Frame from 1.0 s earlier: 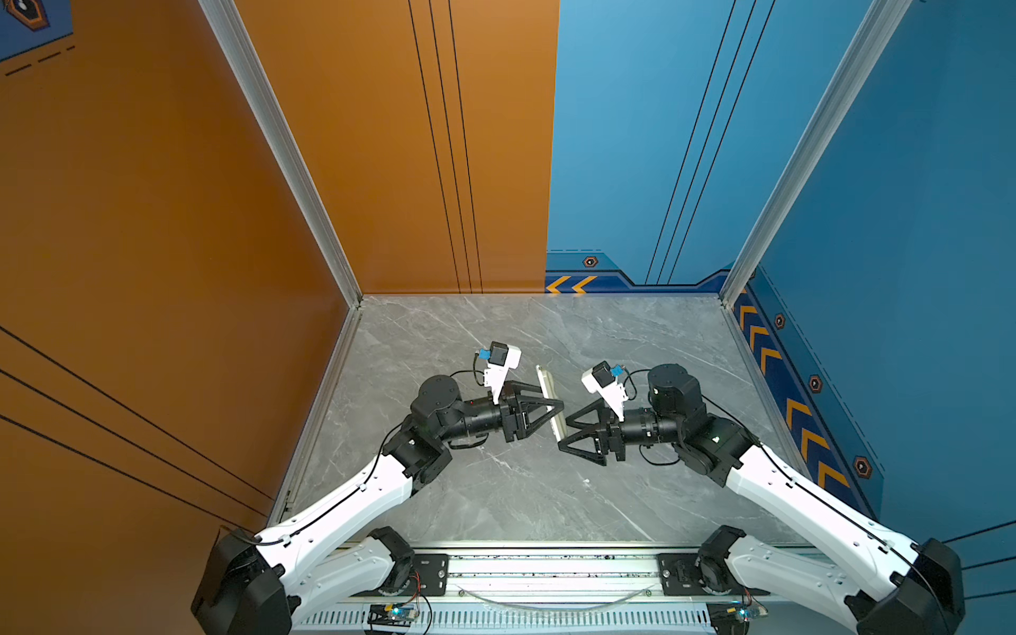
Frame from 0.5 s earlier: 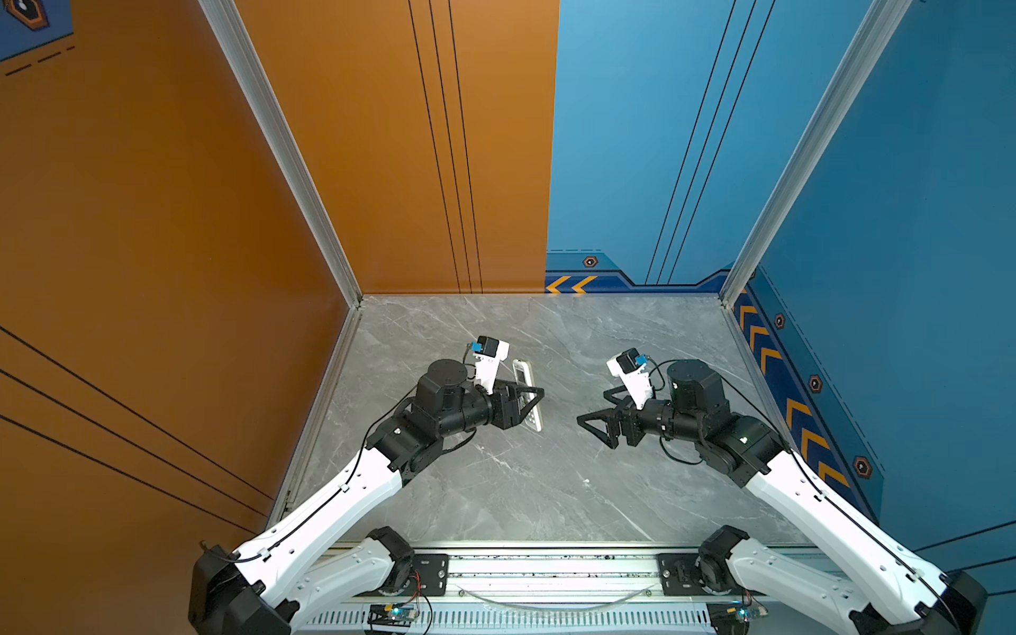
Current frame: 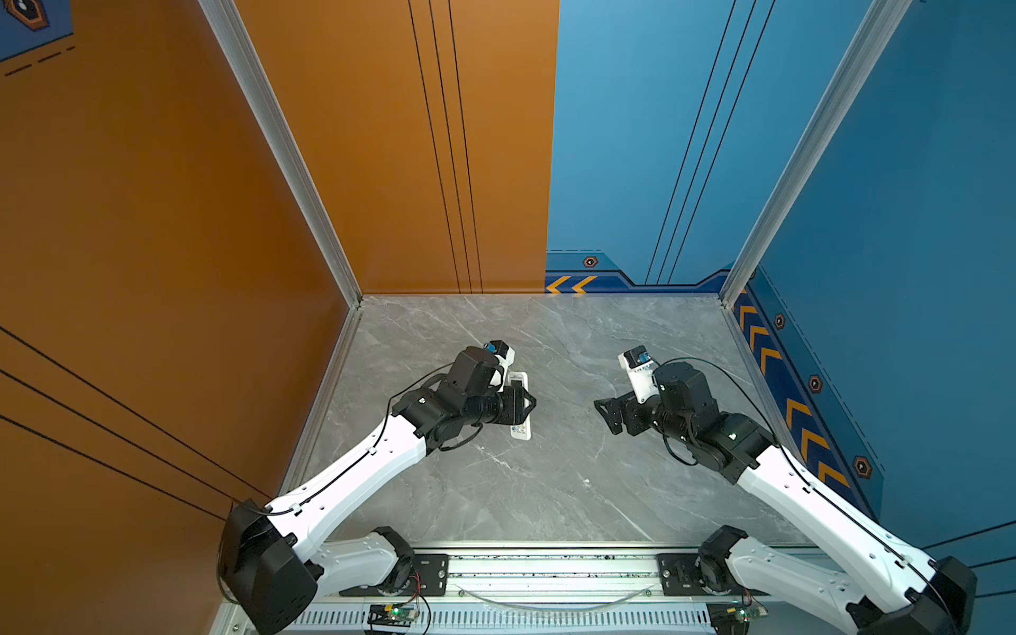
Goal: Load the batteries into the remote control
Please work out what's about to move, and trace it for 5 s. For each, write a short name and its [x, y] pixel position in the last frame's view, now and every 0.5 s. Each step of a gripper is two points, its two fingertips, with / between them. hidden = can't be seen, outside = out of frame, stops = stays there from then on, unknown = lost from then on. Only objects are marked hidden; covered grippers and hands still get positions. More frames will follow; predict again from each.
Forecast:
white remote control: [519, 405] [521, 425] [524, 437] [525, 442] [524, 448] stops
robot's left gripper: [515, 401]/[535, 403] [516, 421]/[538, 425] [516, 432]/[537, 434] [516, 438]/[537, 440] [515, 445]/[536, 447] [516, 447]/[536, 449] [516, 448]/[536, 449] [516, 448]/[536, 449] [516, 448]/[536, 449] [515, 448]/[538, 448] [510, 447]/[545, 447]

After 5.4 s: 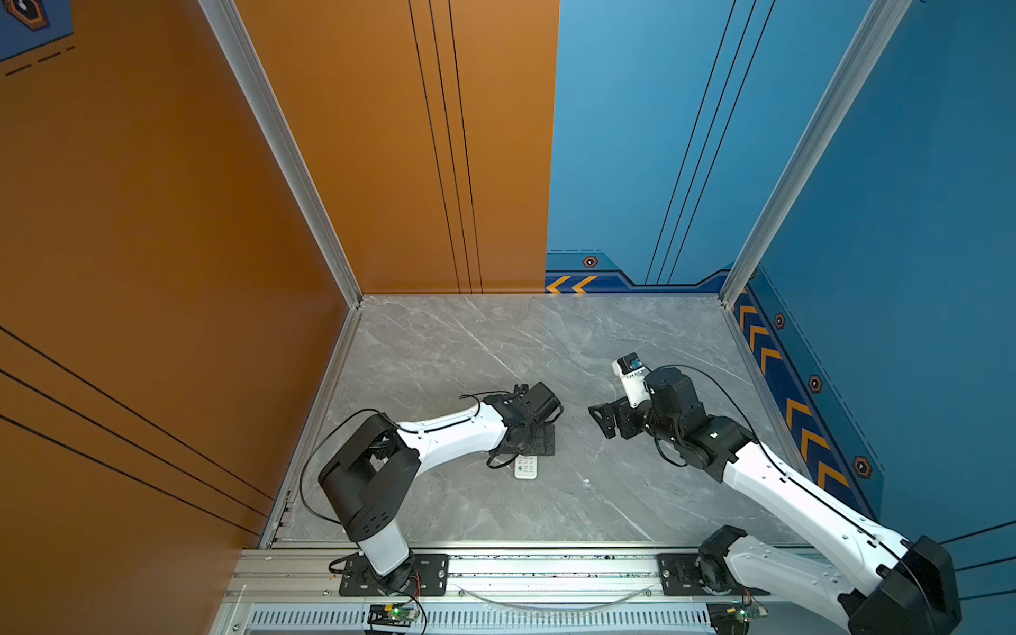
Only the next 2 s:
robot's left gripper: [506, 444]/[546, 444] [470, 429]/[511, 424] [415, 424]/[457, 415] [379, 410]/[423, 401] [378, 403]/[419, 396]
robot's right gripper: [592, 409]/[628, 392] [607, 405]/[646, 391] [637, 407]/[680, 403] [665, 401]/[710, 406] [666, 398]/[710, 404]

